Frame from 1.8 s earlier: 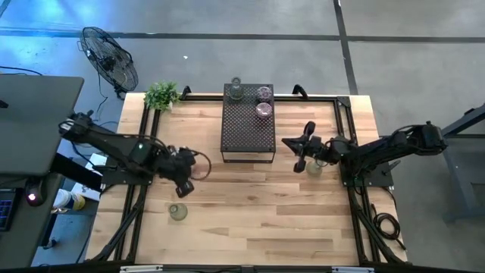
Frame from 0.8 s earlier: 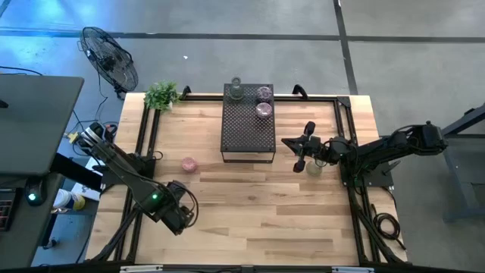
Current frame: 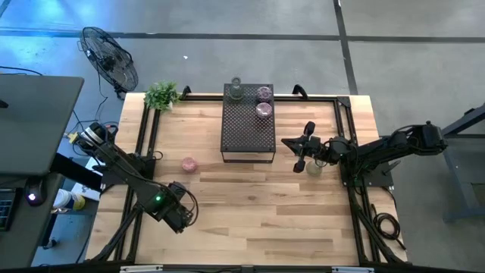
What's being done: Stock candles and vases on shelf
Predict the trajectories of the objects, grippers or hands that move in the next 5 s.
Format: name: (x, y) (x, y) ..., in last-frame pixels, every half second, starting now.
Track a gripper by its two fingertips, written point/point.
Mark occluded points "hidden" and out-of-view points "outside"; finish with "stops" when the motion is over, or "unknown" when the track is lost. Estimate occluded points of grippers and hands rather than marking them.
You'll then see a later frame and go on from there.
green glass vase: hidden hidden hidden hidden (208, 179) (208, 179) (208, 179) (208, 175) (207, 161) (207, 148) (221, 111)
robot's left gripper: (169, 205)/(178, 211) (186, 188)/(191, 194) (200, 169)/(204, 176) (204, 167)/(210, 177) (196, 171)/(201, 179) (206, 180)/(207, 182) (201, 174)/(208, 184) (206, 168)/(215, 176) (212, 169)/(217, 174) (211, 139)/(215, 146) (228, 101)/(232, 106)

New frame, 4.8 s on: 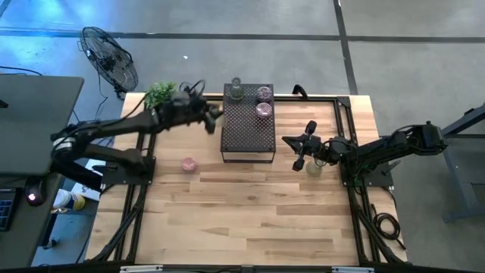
green glass vase: (214, 114) (234, 105) stops
pink candle: (189, 165) (189, 165) (189, 165) (189, 165) (189, 165) (189, 165) (189, 165) (189, 165) (189, 165) (193, 168) (202, 177)
robot's left gripper: (220, 106)/(224, 111) (238, 97)/(242, 102) (239, 97)/(243, 102) (239, 97)/(244, 103) (238, 96)/(244, 104) (222, 98)/(227, 107) (202, 150)/(203, 151) (183, 154)/(192, 162) (183, 158)/(194, 170) (185, 160)/(195, 170) (187, 163)/(195, 173)

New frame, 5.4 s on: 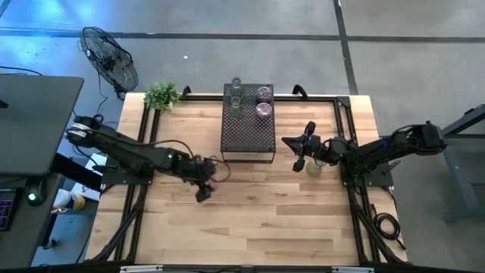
pink candle: (209, 184) (239, 185) (248, 185) (248, 185) (248, 185) (248, 185) (248, 185) (248, 185) (248, 185) (248, 185) (255, 165)
robot's left gripper: (211, 176)/(214, 189) (243, 182)/(245, 195) (245, 175)/(248, 190) (242, 175)/(243, 189) (221, 178)/(221, 179) (208, 156)/(208, 156) (207, 147)/(207, 147) stops
robot's right gripper: (282, 139)/(282, 139) (278, 147)/(278, 147) (279, 150)/(279, 150) (279, 150)/(279, 150) (275, 153)/(275, 153) (271, 173)/(271, 173) (265, 188)/(265, 187) (249, 193)/(259, 183) (243, 194)/(252, 178) (240, 192)/(247, 179) (242, 190)/(249, 177)

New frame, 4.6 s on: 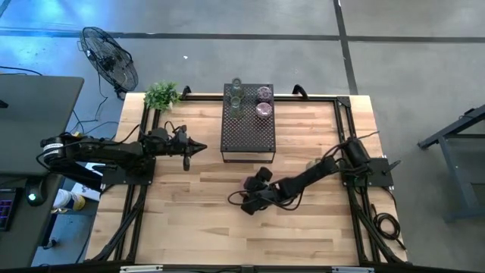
pink candle: (248, 185) (258, 158) (263, 137) (265, 129) stops
robot's right gripper: (240, 193)/(247, 181) (248, 172)/(256, 160) (260, 133)/(270, 124) (257, 133)/(268, 125) (256, 133)/(269, 123) (253, 130)/(265, 118) (260, 130)/(270, 119) (294, 164)/(295, 163) (321, 171)/(325, 171) (314, 165)/(328, 161) (311, 164)/(321, 160)

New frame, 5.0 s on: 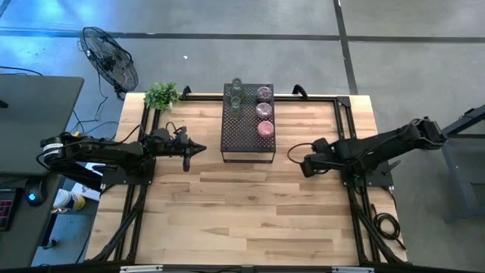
green glass vase: hidden hidden hidden hidden hidden hidden (242, 188) (242, 188) (236, 188) (232, 176) (227, 163)
robot's left gripper: (207, 148)/(207, 148) (205, 163)/(205, 163) (211, 172)/(211, 172) (230, 179)/(228, 187) (247, 185)/(243, 197) (248, 184)/(245, 196) (247, 187)/(242, 199) (241, 186)/(236, 198) (240, 190)/(234, 202) (239, 193)/(235, 199) (238, 184)/(235, 190)
robot's right gripper: (311, 164)/(321, 160) (306, 165)/(313, 161) (277, 180)/(282, 173) (251, 187)/(254, 178) (244, 188)/(246, 178) (243, 188)/(245, 179) (245, 192)/(246, 183) (236, 195)/(238, 186) (226, 190)/(229, 180) (225, 191)/(228, 181) (243, 183)/(248, 168)

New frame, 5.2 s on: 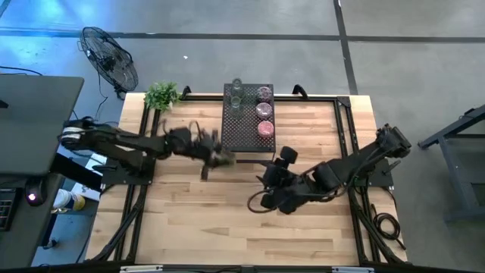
green glass vase: (226, 159) (234, 135) (236, 127) stops
robot's left gripper: (235, 157)/(234, 163) (242, 128)/(242, 133) (244, 117)/(245, 122) (245, 119)/(247, 124) (245, 121)/(247, 129) (242, 120)/(244, 130) (242, 112)/(244, 125) (224, 122)/(224, 130) (209, 130)/(209, 130) (197, 131)/(197, 131) (189, 131)/(189, 132)
robot's right gripper: (257, 175)/(261, 164) (258, 171)/(258, 170) (267, 162)/(267, 162) (267, 162)/(267, 162) (267, 162)/(267, 162) (267, 162)/(267, 162) (267, 163)/(267, 163) (268, 156)/(268, 156) (282, 126)/(282, 126) (303, 125)/(303, 125) (309, 123)/(309, 123)

